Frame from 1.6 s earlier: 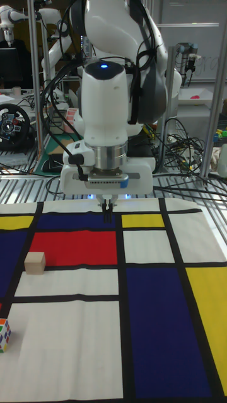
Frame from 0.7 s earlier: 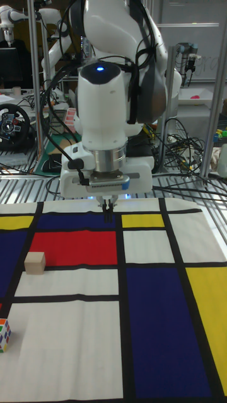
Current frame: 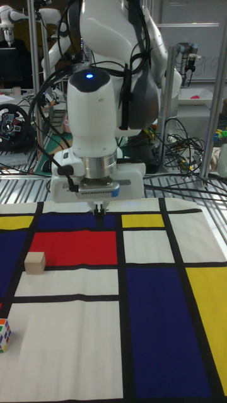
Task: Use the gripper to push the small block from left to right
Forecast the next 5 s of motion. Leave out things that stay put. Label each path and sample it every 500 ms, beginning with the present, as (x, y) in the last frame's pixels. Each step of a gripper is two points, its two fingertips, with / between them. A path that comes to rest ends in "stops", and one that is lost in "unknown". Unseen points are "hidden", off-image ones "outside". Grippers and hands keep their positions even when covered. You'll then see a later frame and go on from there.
robot gripper: (98, 227)/(102, 226) (86, 228)/(90, 228) (74, 230)/(78, 230) (59, 232)/(63, 232) (43, 233)/(47, 233) (39, 234)/(43, 234) (35, 234)/(39, 234) (35, 238)/(39, 239) (35, 240)/(39, 241) (35, 241)/(39, 241) (32, 243)/(36, 243)

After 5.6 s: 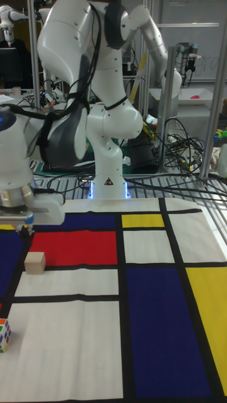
robot gripper: (26, 247)/(29, 247) (21, 243)/(25, 243) (15, 238)/(19, 238) (11, 234)/(14, 234) (12, 239)/(15, 239) (13, 244)/(16, 244) (14, 248)/(18, 248) (15, 252)/(18, 252) (15, 253)/(18, 253) (17, 257)/(21, 257) (19, 261)/(23, 261)

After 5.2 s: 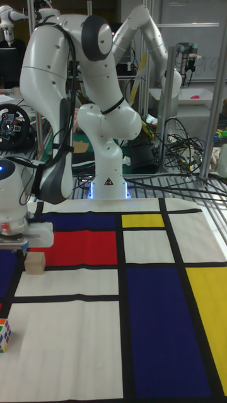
small wooden block: (35, 263) (35, 263) (36, 263) (38, 263) (41, 263) (44, 263) (49, 263) (52, 263) (54, 263) (59, 263) (63, 262)
robot gripper: (20, 262)/(23, 262) (21, 263)/(24, 263) (22, 264)/(25, 264) (24, 264)/(27, 264) (27, 263)/(30, 263) (30, 263)/(33, 262) (35, 262)/(38, 262) (39, 262)/(42, 262) (40, 261)/(43, 261) (45, 260)/(48, 260) (49, 260)/(52, 260)

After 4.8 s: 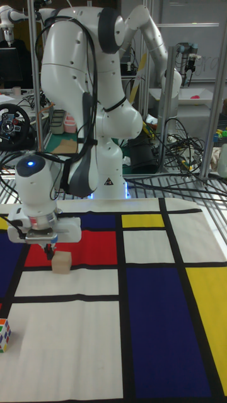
small wooden block: (62, 262) (65, 263) (69, 263) (73, 263) (77, 263) (79, 263) (81, 262) (84, 263) (88, 263) (91, 263) (92, 263)
robot gripper: (49, 260)/(51, 260) (52, 260)/(55, 260) (55, 260)/(59, 260) (59, 261)/(63, 261) (63, 262)/(67, 262) (65, 261)/(69, 261) (67, 260)/(71, 260) (71, 260)/(74, 260) (75, 261)/(78, 261) (78, 261)/(81, 261) (78, 261)/(81, 261)

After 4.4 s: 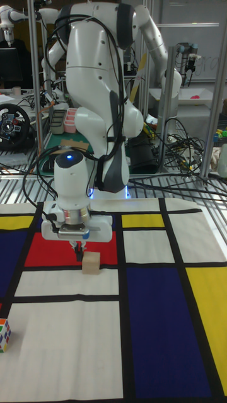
small wooden block: (91, 263) (92, 263) (93, 263) (93, 263) (93, 263) (98, 263) (104, 264) (113, 265) (119, 266) stops
robot gripper: (78, 261)/(81, 261) (78, 261)/(81, 261) (79, 261)/(82, 261) (79, 261)/(82, 261) (80, 261)/(83, 261) (85, 261)/(88, 261) (91, 261)/(94, 261) (99, 261)/(102, 261) (105, 261)/(108, 261) (105, 262)/(108, 262) (105, 263)/(108, 264)

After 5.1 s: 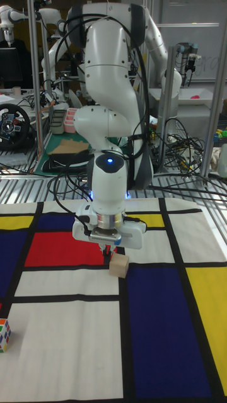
small wooden block: (119, 266) (121, 266) (124, 266) (125, 266) (125, 266) (126, 266) (128, 266) (129, 266) (131, 267) (134, 267) (137, 268)
robot gripper: (105, 263)/(108, 264) (108, 264)/(111, 264) (110, 264)/(113, 265) (111, 264)/(114, 265) (109, 264)/(112, 265) (111, 264)/(114, 264) (115, 263)/(118, 263) (116, 263)/(119, 263) (117, 263)/(121, 263) (121, 265)/(124, 265) (124, 266)/(127, 266)

